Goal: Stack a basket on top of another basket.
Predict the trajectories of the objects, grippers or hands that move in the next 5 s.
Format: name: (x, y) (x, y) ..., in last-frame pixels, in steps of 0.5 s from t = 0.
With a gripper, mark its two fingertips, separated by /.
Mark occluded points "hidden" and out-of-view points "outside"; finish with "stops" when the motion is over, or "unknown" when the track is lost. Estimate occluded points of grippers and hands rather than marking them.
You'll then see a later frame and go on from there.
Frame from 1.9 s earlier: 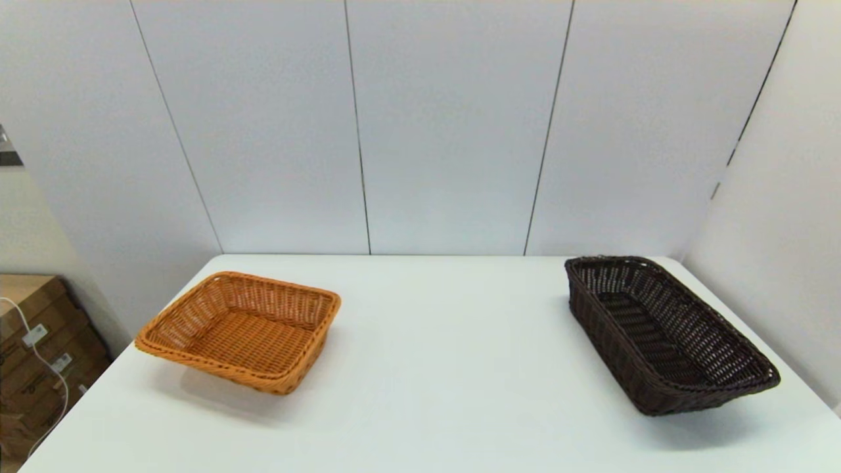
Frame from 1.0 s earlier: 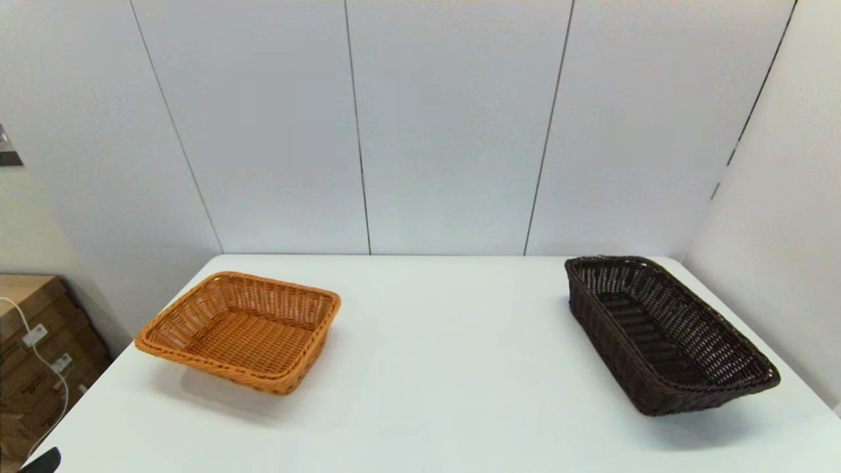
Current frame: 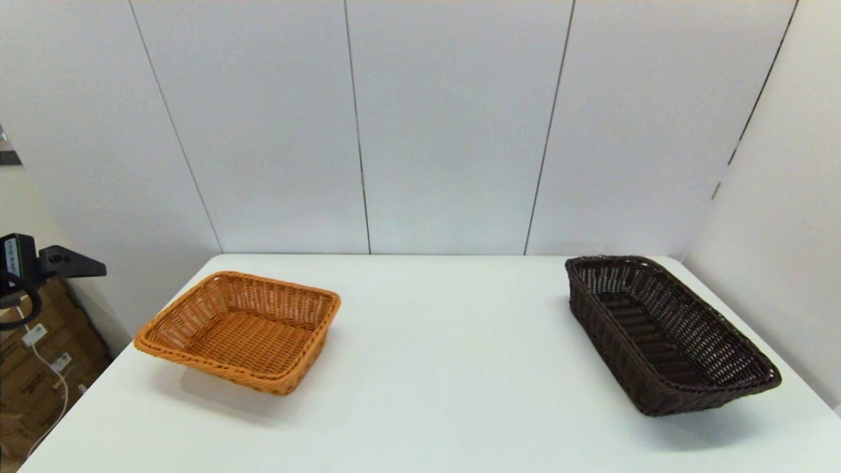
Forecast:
orange wicker basket: (239, 334) (239, 334) (239, 334) (239, 334) (239, 334) (239, 334) (239, 334) (245, 327) (264, 308) (279, 296) (335, 282)
robot's left gripper: (14, 300)/(99, 269) (36, 288)/(110, 269) (47, 287)/(111, 274) (107, 283)/(158, 280) (139, 296)/(186, 295) (155, 318)/(200, 315) (174, 324)/(209, 321) (196, 317)/(201, 317) (210, 311)/(215, 309) (224, 302)/(229, 299) (273, 286)/(278, 283)

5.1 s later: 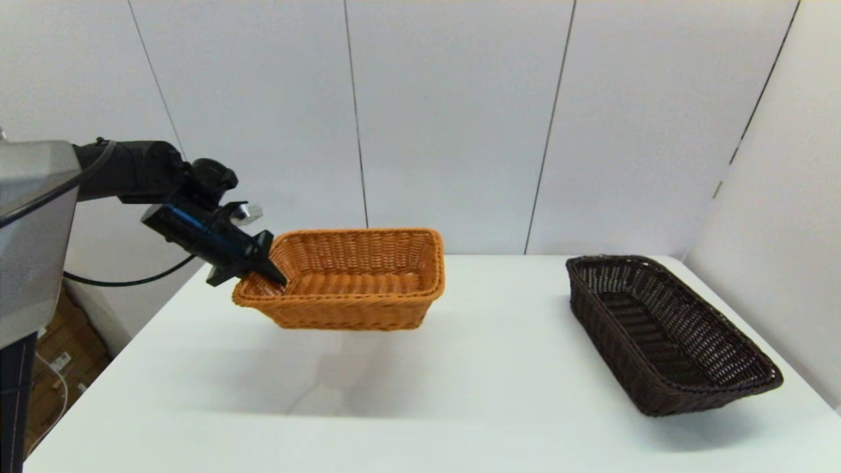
orange wicker basket: (343, 280) (382, 294) (422, 308) (455, 322) (461, 334) (463, 340) (465, 346) stops
robot's left gripper: (277, 285)/(283, 282) (305, 286)/(311, 283) (340, 290)/(347, 288) (372, 312)/(379, 311) (381, 325)/(388, 323) (381, 333)/(388, 331) (370, 336)/(396, 331) (355, 333)/(397, 324) (347, 338)/(397, 327) (350, 355)/(405, 346) (355, 363)/(414, 356)

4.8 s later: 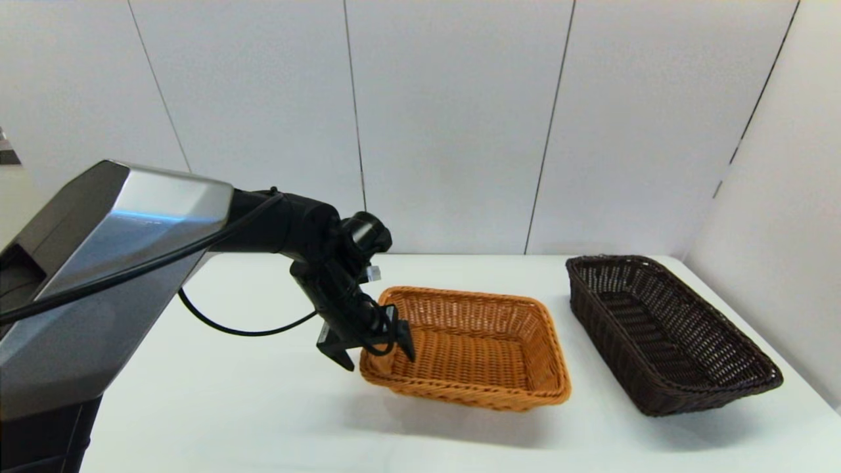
robot's left gripper: (353, 363)/(411, 356) (346, 349)/(407, 340) (275, 306)/(343, 300) (117, 293)/(209, 284) outside outside outside outside outside stops
robot's right gripper: outside outside outside outside outside outside outside outside outside outside (769, 350)/outside

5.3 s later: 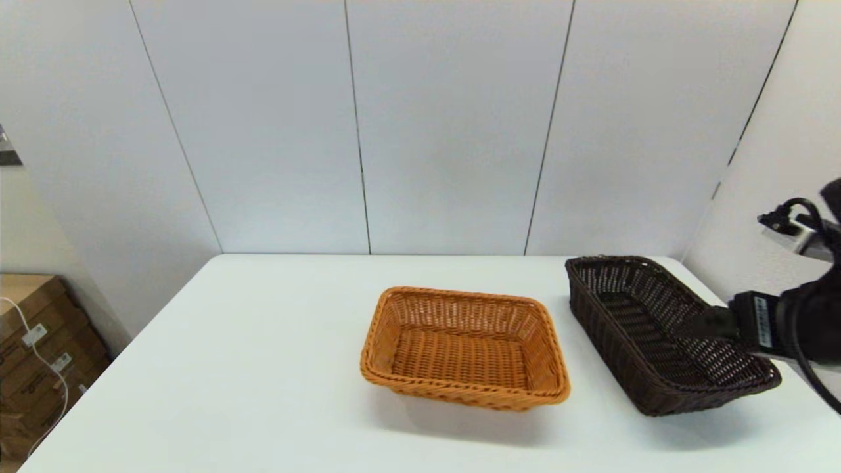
dark brown wicker basket: (666, 335) (666, 335) (666, 335) (666, 335) (666, 335) (661, 339) (659, 337) (673, 329) (681, 309) (686, 287) (662, 287)
robot's right gripper: (680, 329)/(762, 345) (701, 313)/(772, 377) (722, 337)/(790, 403) (704, 362)/(769, 426) (703, 383)/(749, 428) (714, 406)/(723, 414) (713, 393)/(721, 402) (722, 370)/(728, 379) (735, 351)/(740, 360) (736, 333)/(741, 343) (739, 328)/(745, 338)

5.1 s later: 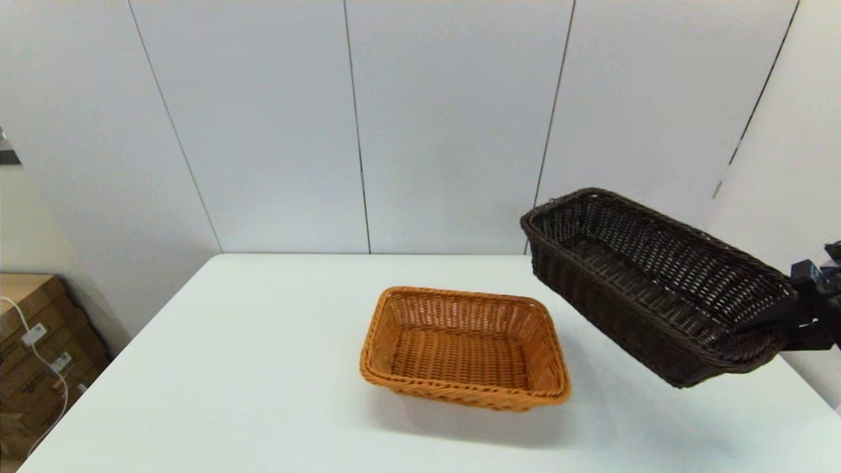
dark brown wicker basket: (658, 288) (624, 301) (576, 307) (526, 313) (477, 318) (468, 305) (462, 305) (461, 309) (461, 316) (459, 325) (456, 330)
robot's right gripper: (738, 329)/(745, 339) (727, 332)/(735, 341) (664, 314)/(671, 321) (616, 315)/(623, 319) (567, 314)/(574, 317) (551, 306)/(557, 309) (546, 310)/(553, 313) (541, 310)/(547, 313) (541, 316)/(547, 319) (535, 329)/(542, 332) (532, 330)/(549, 335)

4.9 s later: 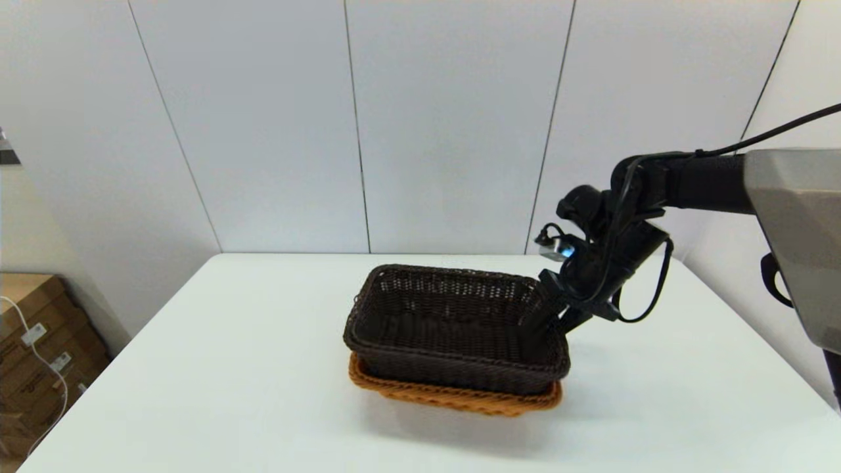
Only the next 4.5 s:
robot's right gripper: (533, 331)/(546, 335) (524, 312)/(558, 322) (567, 267)/(607, 290) (814, 290)/(827, 316) outside outside outside outside outside outside

